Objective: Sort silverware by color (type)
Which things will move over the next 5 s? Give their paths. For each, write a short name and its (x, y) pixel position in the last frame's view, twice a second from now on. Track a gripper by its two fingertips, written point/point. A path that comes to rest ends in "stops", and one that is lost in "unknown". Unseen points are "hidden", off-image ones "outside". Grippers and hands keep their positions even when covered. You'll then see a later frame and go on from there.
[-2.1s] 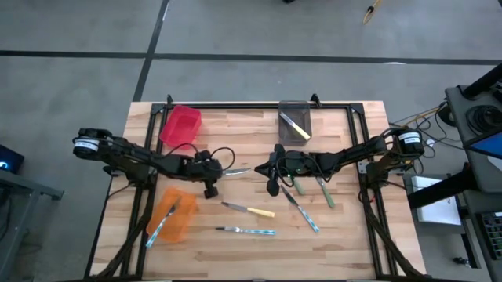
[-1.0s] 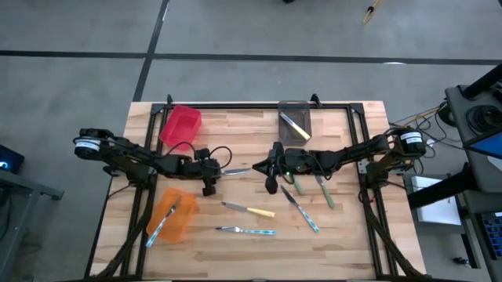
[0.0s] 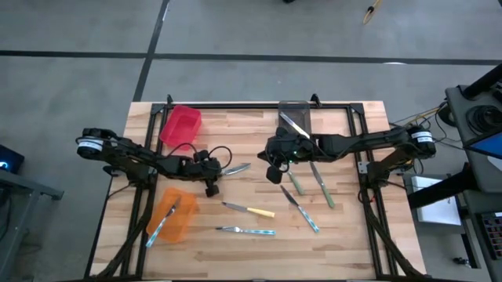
green-handled knife: (225, 172) (228, 170) (223, 162) (198, 140) (182, 129) (177, 129) (176, 129) stops
robot's left gripper: (220, 173)/(220, 174) (224, 171)/(224, 172) (221, 165)/(221, 166) (188, 141)/(189, 142) (175, 131)/(176, 131) (171, 131)/(172, 132) (170, 132)/(172, 133) (170, 129)/(174, 132) (203, 137)/(206, 140) (212, 161)/(213, 167) (224, 182)/(224, 187)

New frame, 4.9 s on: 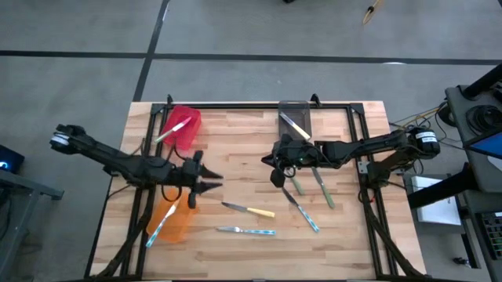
robot's left gripper: (223, 179)/(223, 185) (222, 182)/(221, 183) (209, 172)/(209, 172) (201, 173)/(201, 173) (200, 172)/(200, 172) (200, 172)/(200, 172) (200, 172)/(200, 172) (200, 172)/(200, 172) (200, 171)/(200, 171) (199, 170)/(199, 170) (197, 168)/(197, 168)
robot's right gripper: (262, 161)/(262, 160) (264, 160)/(264, 159) (264, 159)/(264, 159) (265, 170)/(265, 169) (293, 193)/(293, 193) (305, 190)/(306, 190) (296, 185)/(302, 182) (292, 182)/(299, 178) (292, 183)/(298, 179) (292, 182)/(294, 180) (292, 182)/(293, 181)

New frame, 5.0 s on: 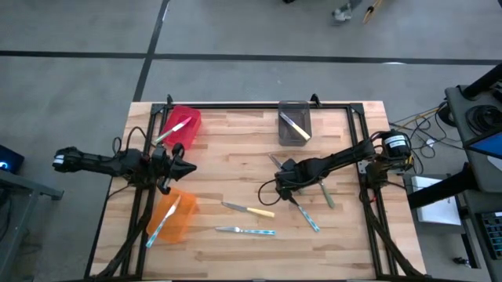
green-handled knife: (285, 174) (283, 172) (280, 176) (278, 179) (278, 179) (278, 176) (276, 178) (275, 179) stops
robot's left gripper: (197, 168)/(197, 168) (198, 169)/(198, 169) (200, 168)/(200, 168) (200, 169)/(200, 169) (201, 169)/(201, 169) (202, 168)/(202, 168) (202, 161)/(202, 161) (207, 160)/(207, 160) (217, 161)/(217, 161) (226, 166)/(226, 166) (237, 168)/(237, 168)
robot's right gripper: (292, 182)/(293, 181) (288, 178)/(289, 178) (283, 177)/(283, 177) (278, 182)/(281, 179) (278, 184)/(284, 177) (279, 178)/(280, 177) (266, 172)/(266, 172) (286, 180)/(286, 179) (270, 183)/(270, 183) (284, 178)/(285, 178) (277, 179)/(277, 179)

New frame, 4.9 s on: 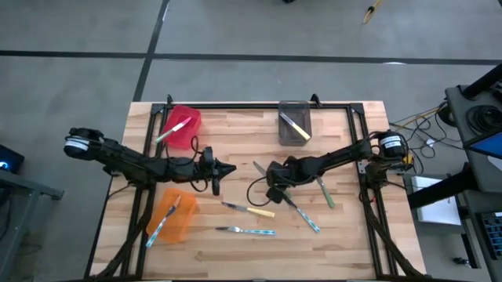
green-handled knife: (272, 180) (267, 181) (263, 183) (255, 184) (251, 186) (251, 186) (249, 186) (242, 185) stops
robot's left gripper: (236, 168)/(236, 168) (236, 171)/(236, 171) (236, 174)/(236, 174) (236, 180)/(236, 180) (238, 182)/(238, 182) (243, 180)/(243, 180) (248, 173)/(248, 173) (237, 166)/(237, 166) (235, 176)/(235, 176) (233, 183)/(233, 183) (234, 175)/(234, 175)
robot's right gripper: (275, 181)/(275, 181) (278, 185)/(278, 184) (267, 181)/(268, 180) (270, 187)/(270, 187) (252, 188)/(252, 188) (264, 182)/(264, 182) (260, 182)/(260, 182) (244, 184)/(244, 183) (255, 171)/(255, 171) (273, 155)/(273, 155) (291, 146)/(291, 146)

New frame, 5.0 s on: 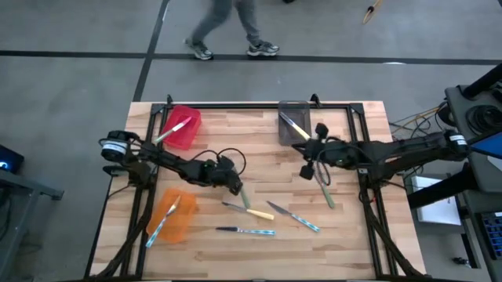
robot's left gripper: (234, 175)/(234, 175) (244, 182)/(244, 182) (237, 186)/(237, 186) (235, 182)/(241, 185) (235, 181)/(244, 185) (238, 180)/(245, 184) (240, 180)/(242, 181) (239, 180)/(240, 180) (238, 182)/(239, 182) (240, 193)/(240, 193) (234, 192)/(234, 192)
robot's right gripper: (291, 146)/(291, 146) (298, 145)/(298, 144) (298, 145)/(298, 144) (298, 145)/(298, 144) (298, 145)/(298, 145) (298, 145)/(298, 145) (298, 145)/(298, 145) (298, 145)/(298, 145) (297, 148)/(297, 148) (288, 150)/(288, 149) (262, 154)/(262, 154)

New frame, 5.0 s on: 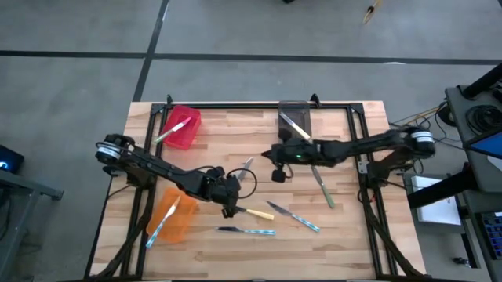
robot's left gripper: (234, 192)/(234, 192) (235, 189)/(235, 189) (236, 179)/(239, 184) (235, 176)/(240, 184) (232, 176)/(237, 183) (232, 177)/(237, 183) (233, 179)/(236, 182) (234, 179)/(235, 180) stops
robot's right gripper: (262, 154)/(262, 154) (249, 165)/(249, 164) (250, 167)/(250, 166) (250, 168)/(250, 167) (250, 169)/(250, 168) (250, 169)/(250, 168) (250, 169)/(250, 168) (250, 168)/(250, 168) (249, 167)/(249, 167) (249, 170)/(249, 170) (251, 174)/(251, 174)

